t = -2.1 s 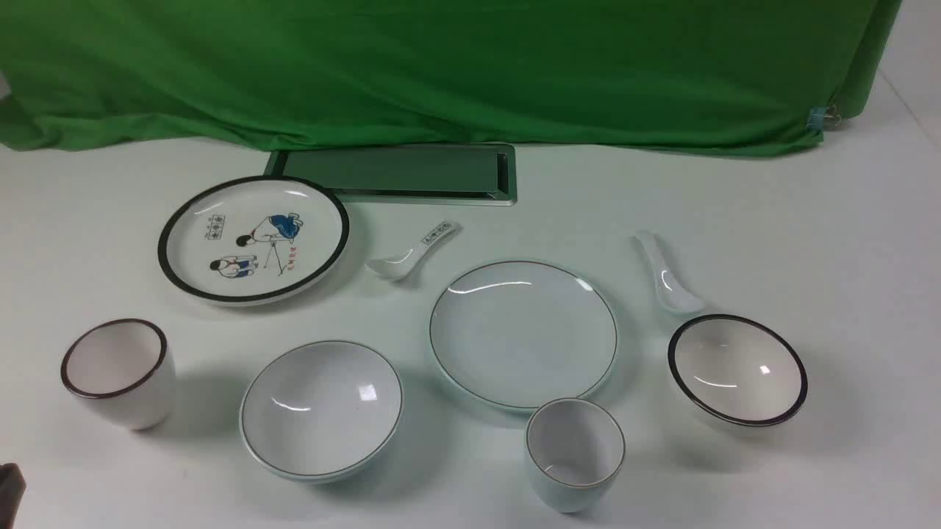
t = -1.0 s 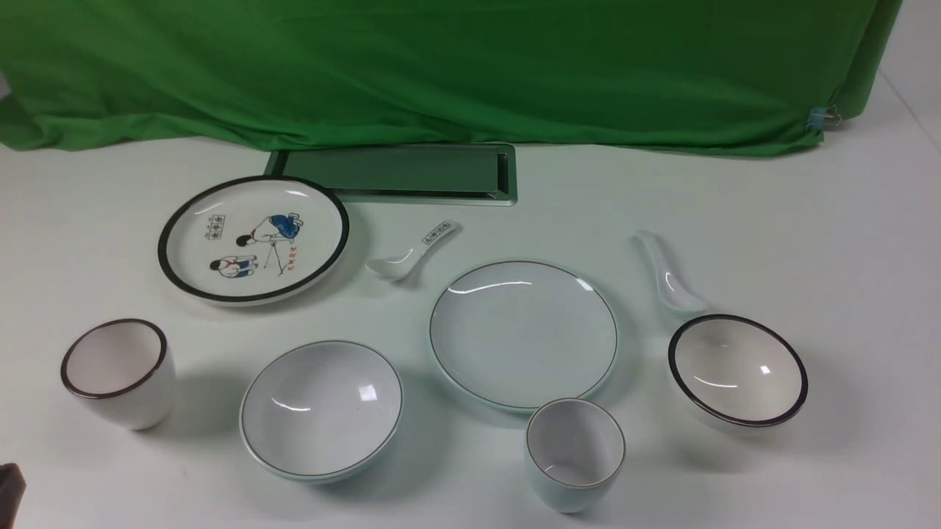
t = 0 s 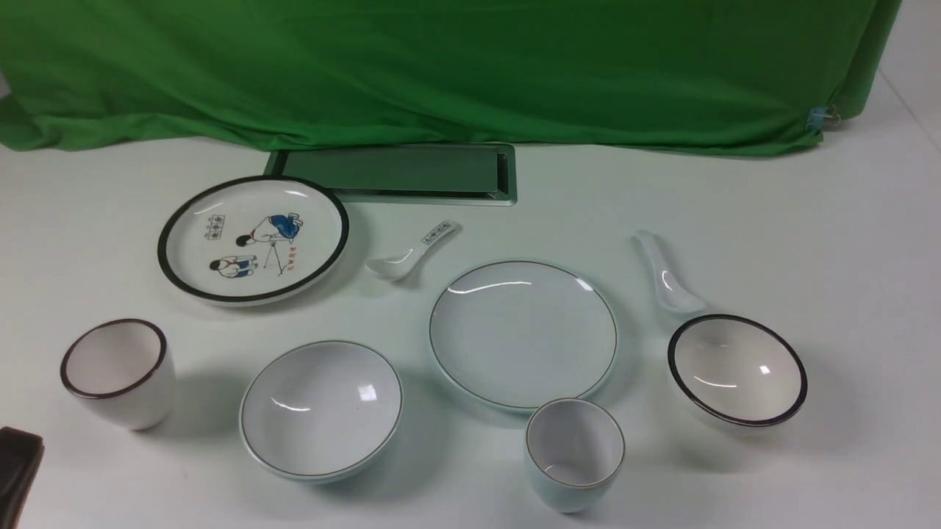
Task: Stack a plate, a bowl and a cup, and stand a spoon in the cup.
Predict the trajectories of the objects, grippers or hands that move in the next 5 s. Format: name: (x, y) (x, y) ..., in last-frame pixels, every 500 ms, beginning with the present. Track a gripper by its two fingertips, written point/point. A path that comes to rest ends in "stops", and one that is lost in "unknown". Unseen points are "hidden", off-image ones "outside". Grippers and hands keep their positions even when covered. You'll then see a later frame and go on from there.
pale blue bowl: (321, 413) (321, 413) (321, 413) (329, 404) (374, 361) (488, 270) (508, 302) (525, 319) stops
pale blue cup: (573, 456) (573, 456) (573, 456) (573, 456) (573, 456) (573, 456) (573, 456) (573, 456) (590, 454) (559, 276) (545, 288)
robot's left gripper: outside outside (196, 368)/(227, 381) (265, 334)/(319, 346) (303, 312)/(307, 314) (447, 241)/(450, 241) (459, 262)/(463, 262) (472, 271)/(487, 271) (374, 146)/(411, 156) (278, 149)/(311, 160) (279, 236)/(310, 248)
robot's right gripper: outside outside (872, 394)/(874, 393) (724, 445)/(726, 443) (722, 436)/(724, 434) (683, 360)/(685, 357) (609, 398)/(636, 371) (588, 441)/(620, 407) (599, 430)/(604, 424) (576, 254)/(581, 249) (544, 276)/(568, 259)

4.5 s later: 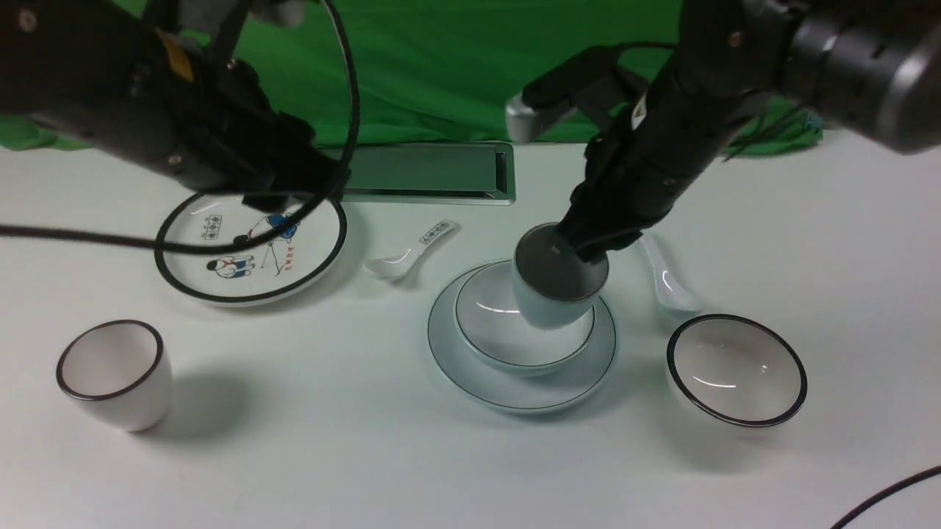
pale blue cup: (559, 276) (545, 288) (532, 300) stops
plain pale ceramic spoon: (669, 276) (669, 276) (669, 276) (669, 276) (647, 139) (599, 159) (545, 219) (529, 241) (523, 254) (522, 259) (521, 264)
robot's left gripper: (278, 149)/(311, 160) (279, 236)/(310, 248) (281, 229)/(313, 241) (283, 219)/(316, 230) (277, 237)/(311, 249) (280, 225)/(315, 238) (283, 218)/(318, 230) (285, 216)/(319, 228) (285, 216)/(319, 228) (212, 188)/(253, 203) (20, 353)/(20, 353)
robot's right gripper: (576, 254)/(581, 249) (544, 276)/(568, 259) (635, 210)/(679, 192) (627, 253)/(647, 246) (622, 88)/(637, 84) (556, 131)/(573, 122) (501, 176)/(517, 166) (497, 181)/(514, 176) (493, 201)/(519, 193) (443, 135)/(447, 130) (573, 265)/(573, 263)

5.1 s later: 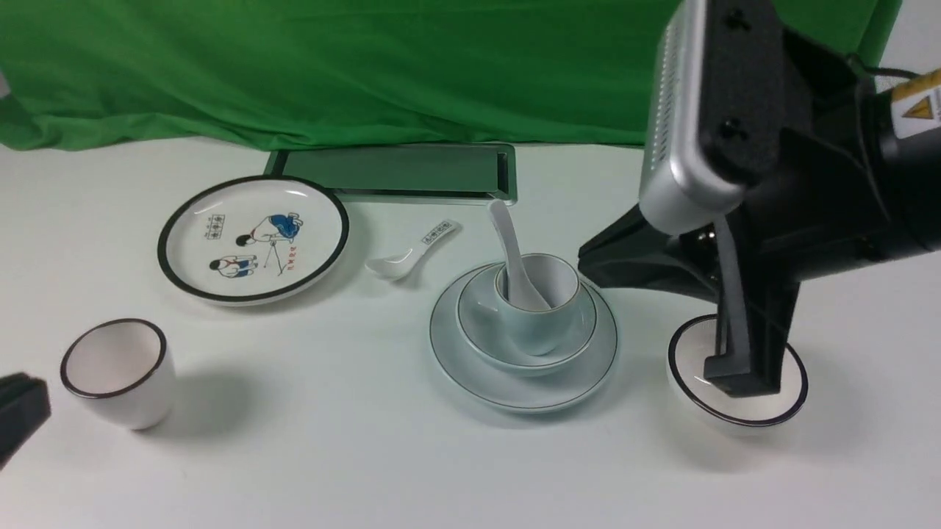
robot's right gripper: (590, 263)/(590, 261) (794, 184)/(796, 182) (906, 151)/(910, 145) (914, 216)/(915, 215) outside outside outside outside outside stops

